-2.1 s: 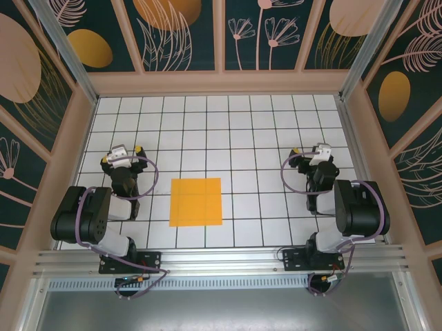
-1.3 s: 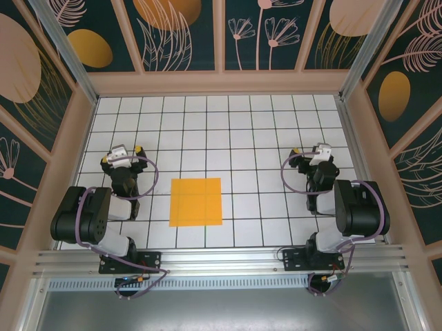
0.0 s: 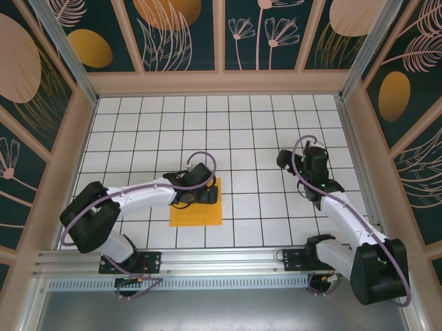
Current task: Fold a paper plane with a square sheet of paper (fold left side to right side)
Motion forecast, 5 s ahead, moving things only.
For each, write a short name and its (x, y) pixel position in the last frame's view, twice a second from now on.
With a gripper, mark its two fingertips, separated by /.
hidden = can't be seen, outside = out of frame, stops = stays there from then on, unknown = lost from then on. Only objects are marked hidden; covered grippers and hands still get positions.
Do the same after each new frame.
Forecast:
orange square paper sheet: (196, 201) (198, 199) (220, 177) (220, 172) (220, 172) (220, 172) (219, 171) (229, 160) (242, 147) (243, 142) (240, 145)
robot's left gripper: (188, 193)/(211, 195) (189, 193)/(212, 195) (211, 171)/(233, 174) (212, 164)/(235, 165) (199, 174)/(219, 173) (201, 177)/(219, 176) (201, 177)/(219, 175) (196, 175)/(216, 173) (186, 150)/(204, 152) (199, 138)/(211, 152) (215, 150)/(216, 153)
robot's right gripper: (284, 154)/(305, 163) (286, 154)/(307, 163) (285, 155)/(307, 164) (277, 159)/(299, 167) (242, 149)/(263, 154) (234, 157)/(251, 160) (228, 161)/(242, 162) (227, 167)/(231, 168) (244, 142)/(246, 141) (248, 137)/(249, 134) (245, 142)/(245, 140)

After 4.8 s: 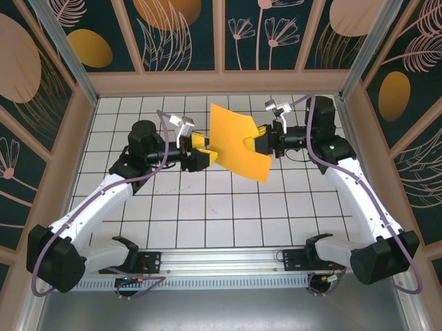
orange square paper sheet: (238, 143) (242, 148) (238, 165) (229, 178) (229, 179) (231, 177) (234, 176) (234, 175) (234, 175) (234, 175) (237, 172)
robot's left gripper: (210, 142)/(216, 154) (215, 157)/(215, 157) (212, 172)/(212, 173) (207, 187)/(208, 187) (209, 180)/(210, 180) (220, 178)/(220, 178) (225, 179)/(226, 179) (226, 180)/(226, 180) (226, 180)/(226, 180) (216, 171)/(224, 171) (214, 176)/(224, 174)
robot's right gripper: (245, 142)/(245, 140) (248, 140)/(249, 138) (252, 140)/(264, 137) (244, 161)/(253, 163) (237, 174)/(245, 177) (237, 173)/(245, 176) (240, 167)/(248, 171) (224, 156)/(231, 160) (225, 161)/(227, 162) (228, 163)/(229, 163) (240, 159)/(240, 159)

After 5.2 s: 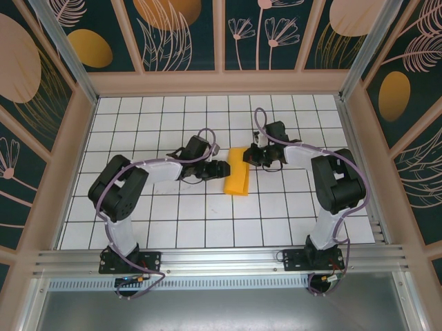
robot's right gripper: (243, 160)/(243, 160) (244, 159)/(248, 160) (260, 159)/(270, 163) (263, 166)/(273, 170) (263, 167)/(273, 171) (263, 167)/(273, 171) (262, 167)/(272, 171) (257, 166)/(263, 169) (245, 170)/(246, 171) stops

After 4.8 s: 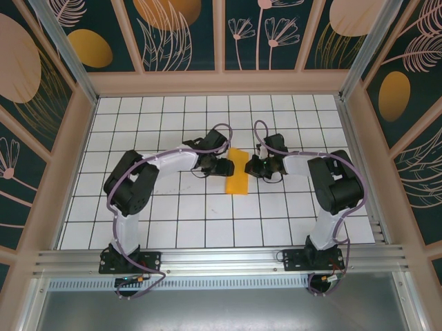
robot's left gripper: (218, 172)/(230, 172) (231, 168)/(238, 168) (227, 174)/(234, 174) (222, 177)/(229, 177) (230, 168)/(236, 168) (230, 171)/(236, 171) (230, 171)/(236, 171) (230, 171)/(236, 171) (229, 176)/(236, 176) (231, 179)/(237, 179) (232, 183)/(238, 184)
robot's right gripper: (245, 171)/(246, 172) (245, 171)/(246, 172) (246, 171)/(246, 172) (245, 171)/(246, 172) (245, 171)/(245, 172) (245, 171)/(245, 171) (244, 158)/(245, 158) (236, 160)/(237, 160) stops

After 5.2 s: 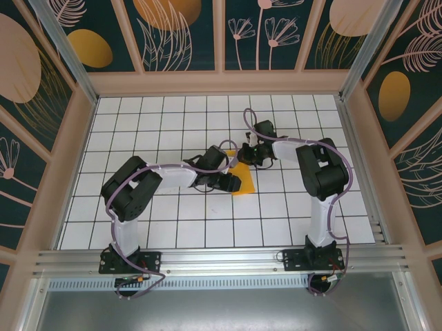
robot's left gripper: (233, 186)/(239, 188) (235, 195)/(242, 197) (232, 187)/(240, 188) (234, 183)/(241, 183) (234, 183)/(241, 183) (234, 182)/(240, 182) (234, 181)/(241, 181) (232, 172)/(240, 172) (229, 170)/(238, 169) (224, 159)/(233, 157) (218, 158)/(226, 156)
robot's right gripper: (237, 160)/(238, 160) (237, 160)/(237, 161) (237, 160)/(237, 161) (237, 160)/(237, 161) (242, 150)/(247, 151) (249, 176)/(249, 177) (249, 183)/(249, 183) stops

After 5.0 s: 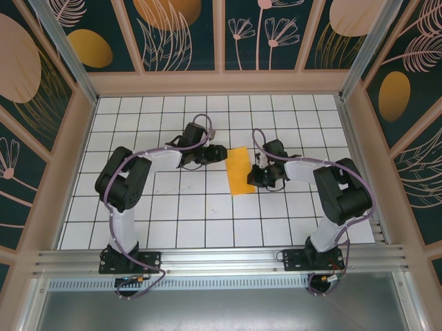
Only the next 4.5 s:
robot's left gripper: (218, 158)/(226, 156) (233, 159)/(241, 158) (226, 154)/(235, 151) (222, 148)/(231, 146) (207, 150)/(216, 147) (214, 168)/(223, 165) (214, 167)/(223, 165) (215, 166)/(223, 164) (224, 173)/(232, 172) (224, 176)/(232, 174)
robot's right gripper: (249, 183)/(249, 183) (249, 183)/(249, 183) (249, 183)/(249, 183) (248, 182)/(249, 183) (248, 169)/(257, 172) (245, 180)/(257, 182) (241, 182)/(254, 184) (236, 185)/(248, 186) (247, 166)/(259, 170) (246, 162)/(257, 166)

